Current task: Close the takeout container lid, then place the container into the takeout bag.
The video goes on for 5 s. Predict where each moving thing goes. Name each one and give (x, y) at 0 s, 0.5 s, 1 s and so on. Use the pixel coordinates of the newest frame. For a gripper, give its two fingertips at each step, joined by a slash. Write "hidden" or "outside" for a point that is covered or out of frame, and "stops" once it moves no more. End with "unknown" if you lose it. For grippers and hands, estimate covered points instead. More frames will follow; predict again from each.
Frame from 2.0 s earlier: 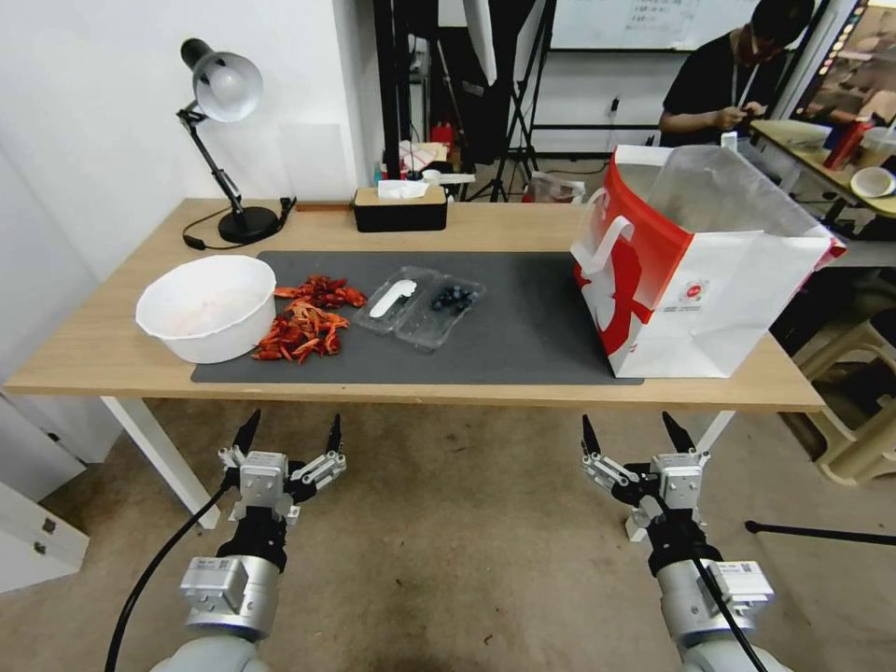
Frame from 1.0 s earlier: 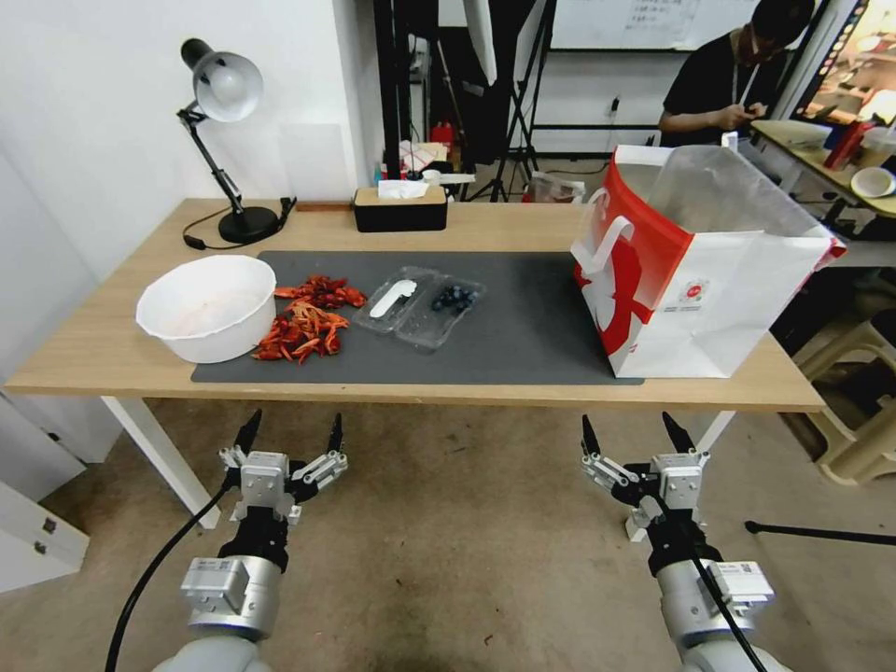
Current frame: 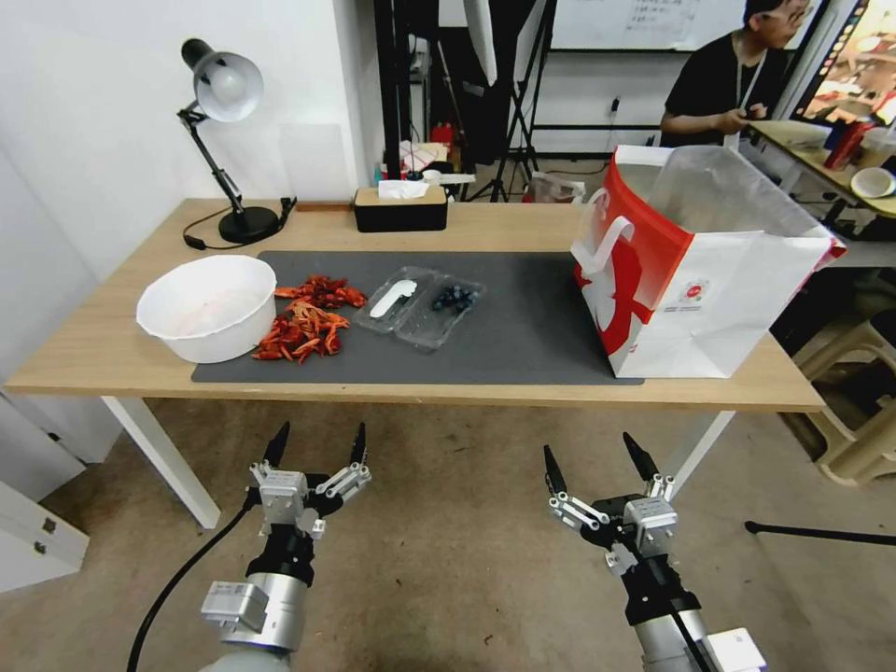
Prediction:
robot's left gripper: (292, 425)/(364, 425) (286, 428)/(356, 429) (273, 433)/(343, 432) (260, 444)/(329, 439) (255, 449)/(324, 442) (258, 451)/(326, 444) (257, 453)/(326, 444) (259, 453)/(327, 444) (267, 454)/(334, 445) (276, 451)/(343, 442) (284, 448)/(349, 441)
robot's right gripper: (622, 435)/(546, 449) (608, 408)/(541, 415) (551, 346)/(493, 353) (494, 312)/(438, 317) (475, 315)/(419, 317) (483, 336)/(429, 333) (494, 339)/(440, 334) (526, 337)/(471, 332) (539, 323)/(484, 323) (588, 328)/(523, 340) (643, 432)/(568, 445)

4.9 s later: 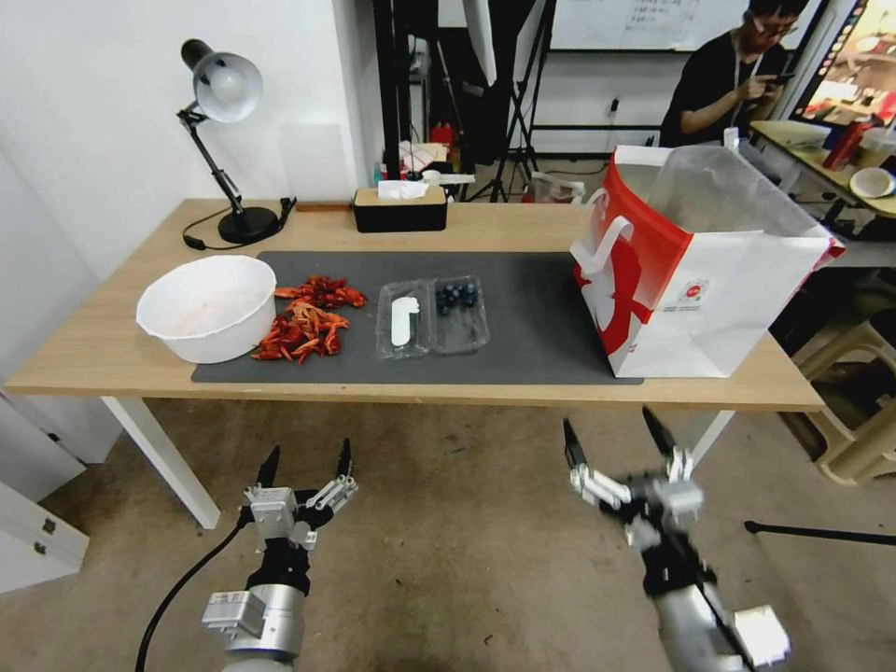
clear plastic takeout container: (433, 316) (433, 316) (433, 316) (433, 316) (433, 316) (433, 316) (433, 316) (439, 313) (447, 308) (455, 304) (456, 306)
robot's left gripper: (281, 448)/(347, 440) (291, 448)/(356, 439) (373, 390)/(406, 352) (403, 378)/(427, 333) (420, 362)/(446, 318) (424, 358)/(450, 315) (426, 358)/(451, 315) (414, 343)/(436, 300) (413, 308)/(448, 281) (458, 301)/(492, 275) (466, 325)/(490, 305)
robot's right gripper: (643, 414)/(567, 427) (629, 449)/(554, 459) (609, 450)/(537, 462) (608, 454)/(537, 466) (608, 460)/(537, 469) (611, 459)/(541, 467) (612, 462)/(542, 469) (612, 467)/(541, 473) (610, 470)/(538, 476) (612, 470)/(539, 477) (604, 446)/(539, 448)

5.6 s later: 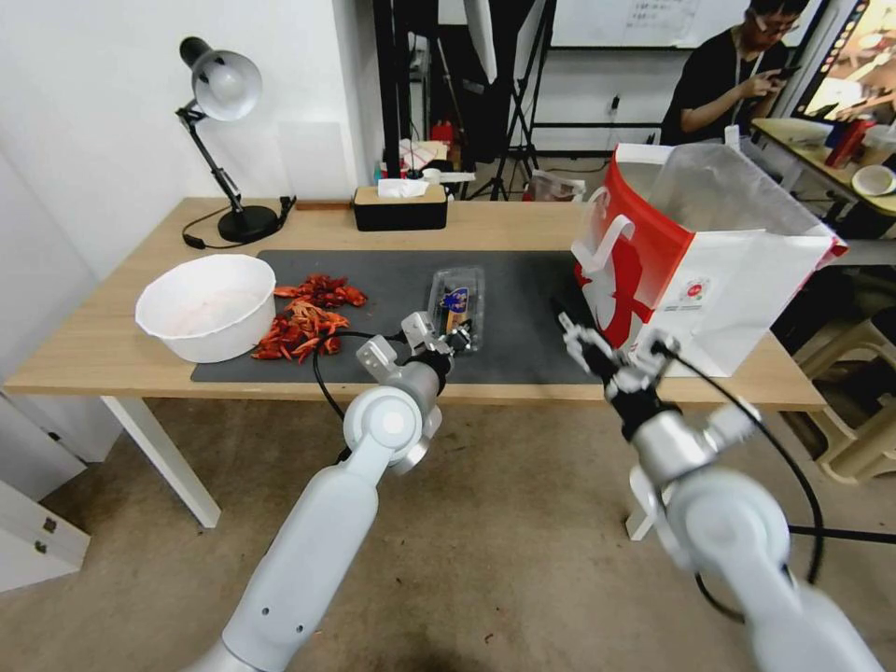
clear plastic takeout container: (456, 309) (456, 310) (455, 310) (454, 310) (452, 309) (451, 307) (453, 293) (463, 258) (473, 223) (617, 111) (743, 77)
robot's left gripper: (470, 322)/(470, 322) (459, 321)/(459, 321) (450, 325)/(450, 325) (448, 323)/(448, 323) (443, 321)/(444, 321) (434, 315)/(434, 315) (362, 322)/(369, 321) (296, 366)/(339, 364) (282, 408)/(341, 404) (293, 416)/(351, 412) (298, 416)/(356, 412)
robot's right gripper: (584, 319)/(554, 296) (539, 301)/(510, 269) (500, 311)/(461, 288) (486, 324)/(446, 302) (473, 326)/(452, 314) (463, 318)/(463, 317) (458, 309)/(458, 309) (457, 296)/(457, 296) (483, 239)/(483, 239) (635, 106)/(634, 106) (778, 90)/(777, 90)

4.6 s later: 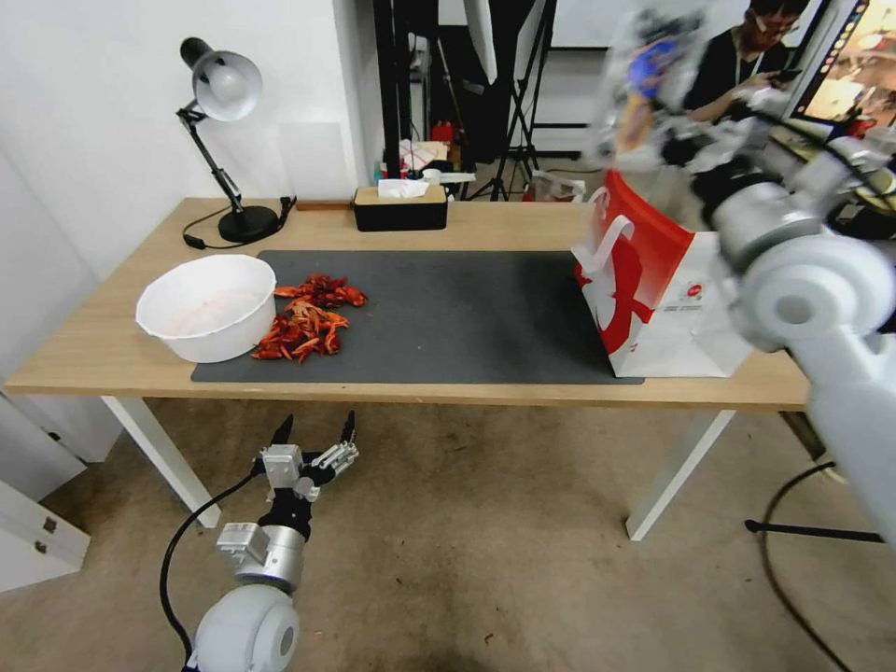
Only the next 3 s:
clear plastic takeout container: (645, 88) (767, 74) hidden hidden hidden hidden hidden
robot's left gripper: (294, 416)/(352, 412) (299, 415)/(357, 411) (305, 407)/(362, 403) (306, 404)/(363, 401) (302, 399)/(360, 395) (304, 414)/(362, 411) (307, 422)/(365, 421)
robot's right gripper: (670, 93)/(670, 93) (782, 104)/(779, 103) (797, 168)/(752, 155) (753, 196)/(673, 200) (714, 362)/(638, 365) (696, 440)/(628, 439) (695, 436)/(627, 436)

